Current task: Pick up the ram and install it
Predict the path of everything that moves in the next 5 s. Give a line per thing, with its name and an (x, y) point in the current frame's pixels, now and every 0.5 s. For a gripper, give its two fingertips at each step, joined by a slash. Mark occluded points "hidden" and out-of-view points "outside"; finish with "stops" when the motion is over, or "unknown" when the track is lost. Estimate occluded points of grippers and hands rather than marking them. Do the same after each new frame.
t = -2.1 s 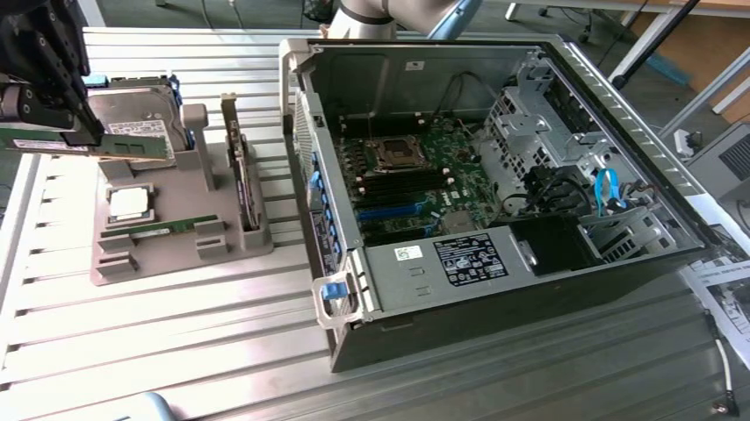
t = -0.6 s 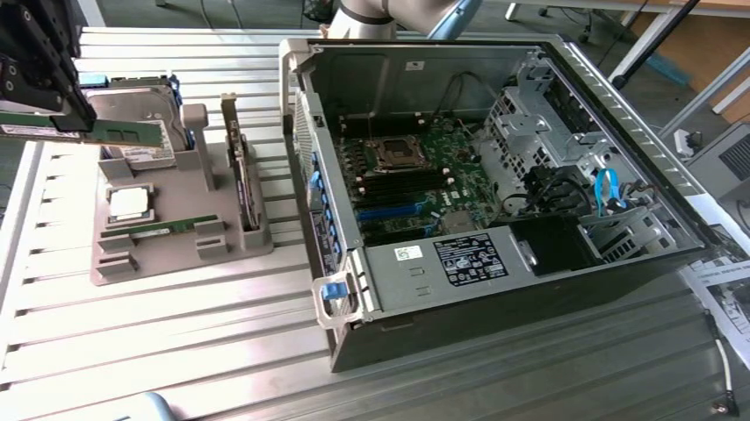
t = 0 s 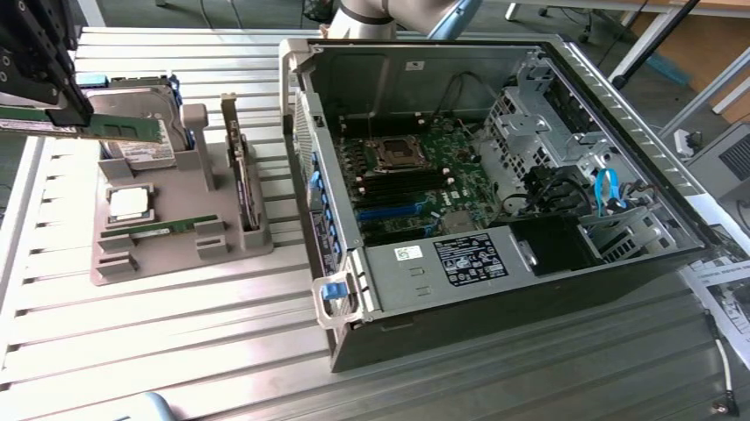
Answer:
green RAM stick: (69, 125) (67, 123) (67, 122) (67, 122) (69, 121) (73, 120) (79, 120) (84, 120) (90, 119) (96, 118) (100, 118)
black robot gripper: (69, 124)/(73, 118) (67, 122)/(71, 116) (67, 122)/(70, 116) (67, 122)/(70, 116) (71, 122)/(75, 116) (77, 121)/(80, 116) (84, 121)/(88, 115) (92, 121)/(96, 115) (100, 120)/(103, 115) (105, 120)/(109, 114) (110, 119)/(113, 113)

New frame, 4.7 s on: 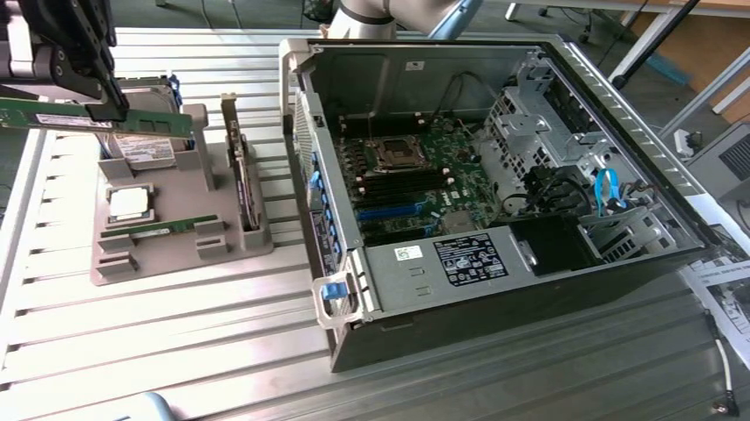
green RAM stick: (98, 118) (101, 118) (104, 118) (108, 117) (111, 117) (115, 117) (120, 117) (125, 117) (130, 117) (134, 117) (139, 117)
black robot gripper: (108, 119)/(111, 113) (111, 119)/(115, 113) (116, 119)/(119, 113) (121, 119)/(124, 113) (125, 118)/(128, 113) (129, 118)/(133, 112) (134, 118)/(137, 112) (138, 118)/(142, 112) (143, 118)/(146, 112) (147, 117)/(151, 111) (151, 117)/(155, 111)

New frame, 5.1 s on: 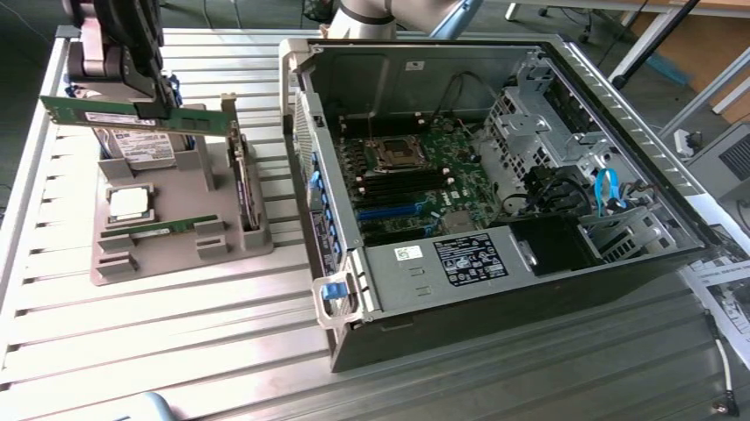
green RAM stick: (139, 117) (145, 116) (151, 116) (156, 116) (163, 116) (170, 115) (176, 115) (183, 115) (190, 115) (195, 115) (201, 114)
black robot gripper: (152, 117)/(156, 111) (158, 117)/(161, 111) (164, 117)/(166, 111) (169, 117)/(171, 111) (176, 116)/(178, 110) (183, 116)/(185, 110) (189, 116)/(192, 110) (196, 116)/(198, 110) (203, 115)/(205, 109) (208, 115)/(210, 109) (214, 114)/(216, 109)

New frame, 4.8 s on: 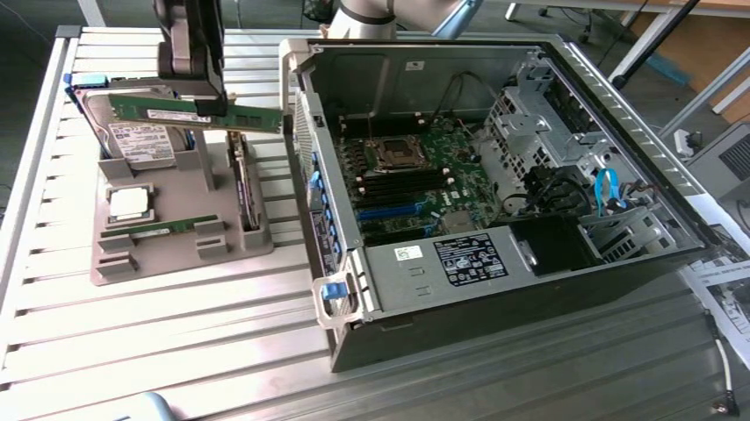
green RAM stick: (198, 115) (205, 114) (212, 114) (218, 113) (224, 113) (230, 113) (235, 112) (241, 112) (246, 111) (252, 111) (259, 111)
black robot gripper: (211, 115)/(213, 109) (218, 114)/(220, 108) (225, 114)/(226, 108) (230, 113)/(232, 108) (236, 113)/(237, 107) (241, 113)/(243, 107) (247, 112)/(248, 106) (253, 112)/(254, 106) (259, 112)/(260, 106) (265, 112)/(266, 106) (272, 112)/(273, 106)

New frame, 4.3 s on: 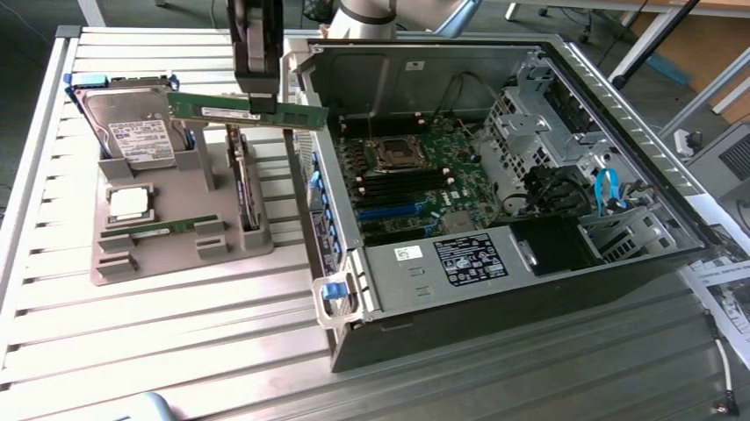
green RAM stick: (250, 111) (256, 111) (262, 111) (269, 111) (275, 111) (281, 111) (287, 110) (293, 110) (299, 110) (306, 109) (313, 109)
black robot gripper: (262, 112)/(264, 106) (269, 112)/(270, 106) (275, 112)/(277, 106) (282, 111)/(283, 106) (288, 111)/(289, 105) (295, 111)/(296, 105) (301, 110)/(302, 105) (307, 110)/(308, 104) (313, 110)/(314, 104) (319, 109)/(321, 103) (326, 109)/(328, 103)

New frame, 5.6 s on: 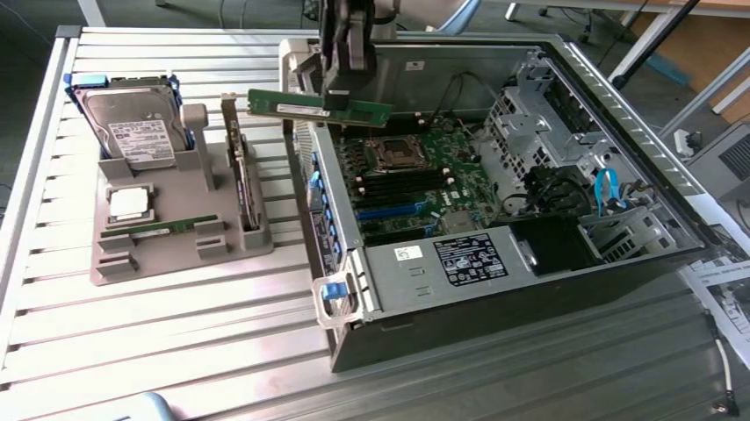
green RAM stick: (321, 109) (327, 108) (333, 108) (339, 108) (345, 108) (350, 108) (356, 108) (361, 107) (366, 107) (372, 106) (377, 106)
black robot gripper: (335, 109)/(336, 103) (341, 108)/(342, 103) (347, 108)/(348, 102) (354, 108)/(354, 102) (360, 108)/(360, 102) (366, 108)/(366, 102) (371, 108)/(371, 102) (376, 107)/(376, 102) (381, 107)/(381, 101) (387, 106)/(387, 101) (393, 106)/(393, 101)

